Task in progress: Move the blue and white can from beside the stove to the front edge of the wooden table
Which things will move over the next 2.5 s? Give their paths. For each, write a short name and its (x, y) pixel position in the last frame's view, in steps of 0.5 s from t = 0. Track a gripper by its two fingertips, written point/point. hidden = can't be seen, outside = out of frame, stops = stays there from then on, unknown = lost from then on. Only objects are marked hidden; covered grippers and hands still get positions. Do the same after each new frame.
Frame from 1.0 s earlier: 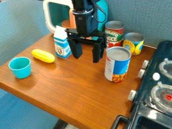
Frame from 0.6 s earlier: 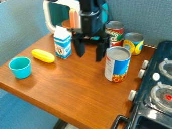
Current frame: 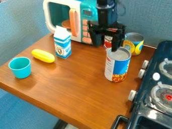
blue and white can: (118, 64) (118, 65) (118, 68) (109, 77) (93, 88) (87, 93)
black robot gripper: (97, 47)/(114, 51) (100, 53)/(117, 57) (102, 60)/(119, 64) (92, 69)/(112, 73) (73, 75)/(95, 81) (63, 72)/(86, 76)

